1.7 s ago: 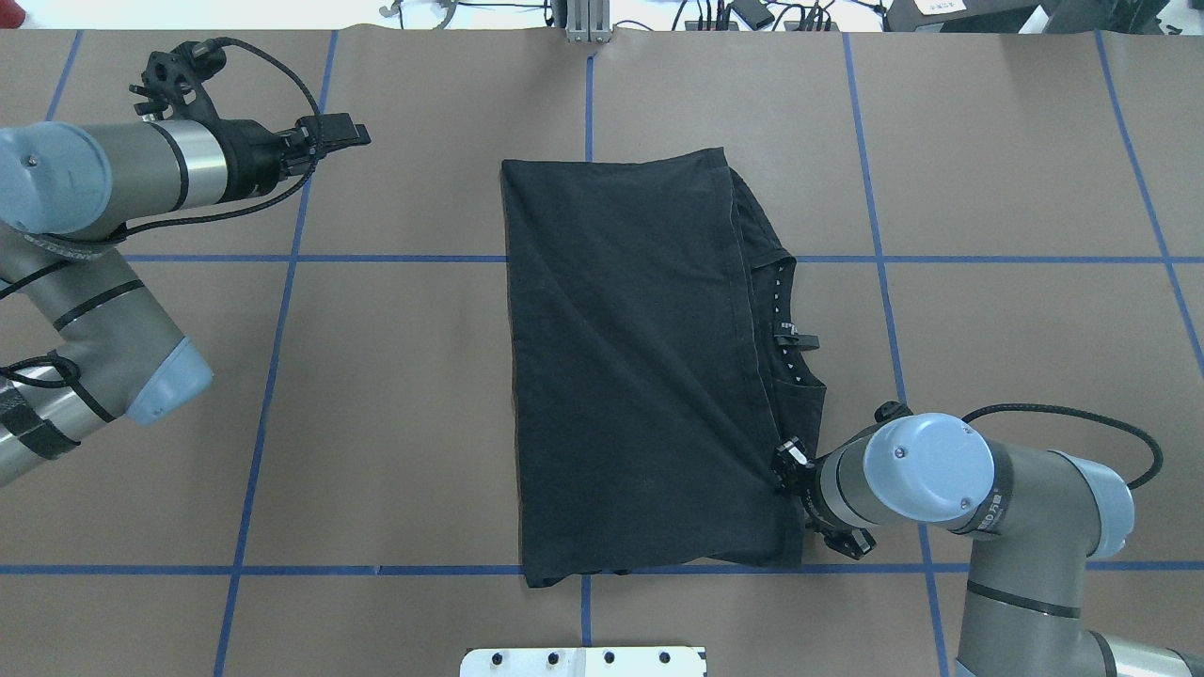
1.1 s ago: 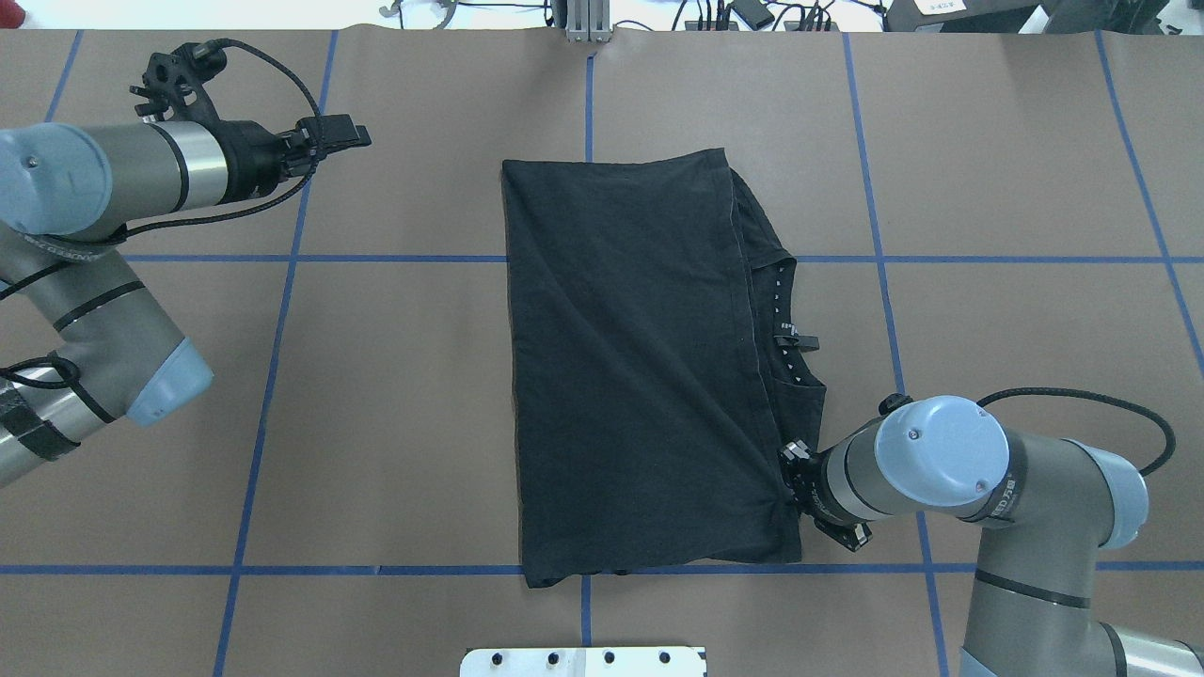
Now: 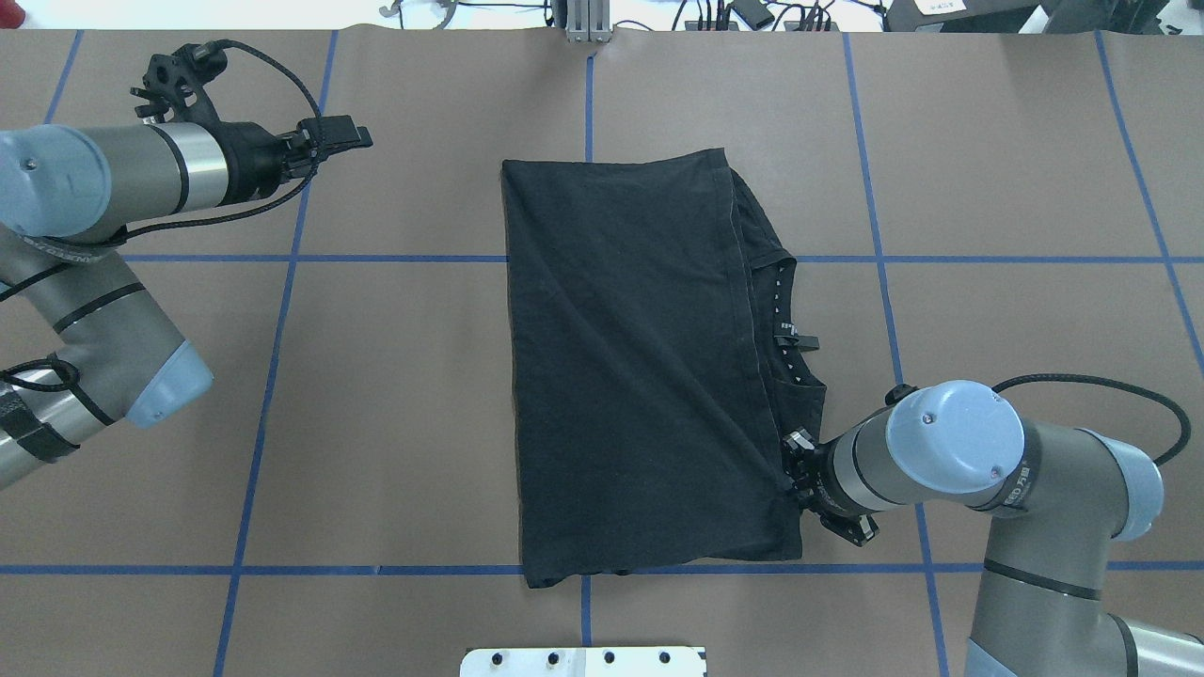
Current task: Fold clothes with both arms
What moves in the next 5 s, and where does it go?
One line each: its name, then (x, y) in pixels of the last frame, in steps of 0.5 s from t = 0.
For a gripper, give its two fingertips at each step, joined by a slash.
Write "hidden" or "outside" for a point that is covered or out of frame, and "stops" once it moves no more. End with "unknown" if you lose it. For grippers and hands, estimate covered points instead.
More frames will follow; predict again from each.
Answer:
robot's left gripper: (317, 164)/(368, 137) (314, 165)/(365, 139) (312, 166)/(363, 139) (311, 167)/(362, 141) (355, 198)/(402, 164) (461, 370)/(500, 324) (487, 533)/(528, 486) (496, 569)/(536, 526) (510, 580)/(547, 542) (524, 581)/(560, 547) (523, 579)/(555, 548)
robot's right gripper: (795, 495)/(799, 500) (782, 481)/(812, 521) (784, 487)/(812, 523) (794, 504)/(797, 509) stops

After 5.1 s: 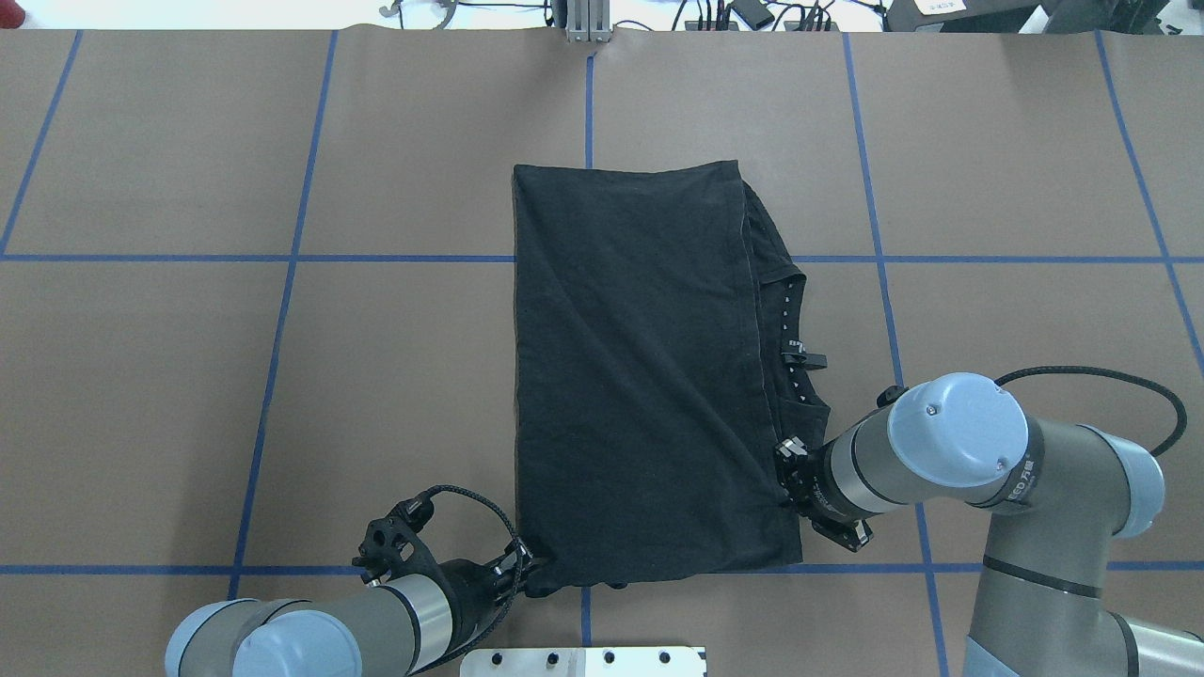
black T-shirt: (660, 378) (660, 378) (658, 351) (656, 320) (653, 289) (647, 271) stops
robot's left gripper: (526, 577)/(555, 549) (542, 559)/(542, 558) (530, 540)/(530, 539) (531, 363)/(532, 363) (533, 212)/(533, 212) (499, 162)/(523, 136) (468, 122)/(514, 74) (332, 114)/(391, 93) (44, 118)/(113, 144) outside outside
robot's right gripper: (788, 505)/(790, 508) (788, 505)/(790, 507) (789, 480)/(791, 482) (771, 357)/(773, 359) (746, 233)/(748, 236) (739, 162)/(771, 189) (729, 132)/(780, 172) (821, 133)/(885, 156) (1049, 148)/(1117, 140) outside outside

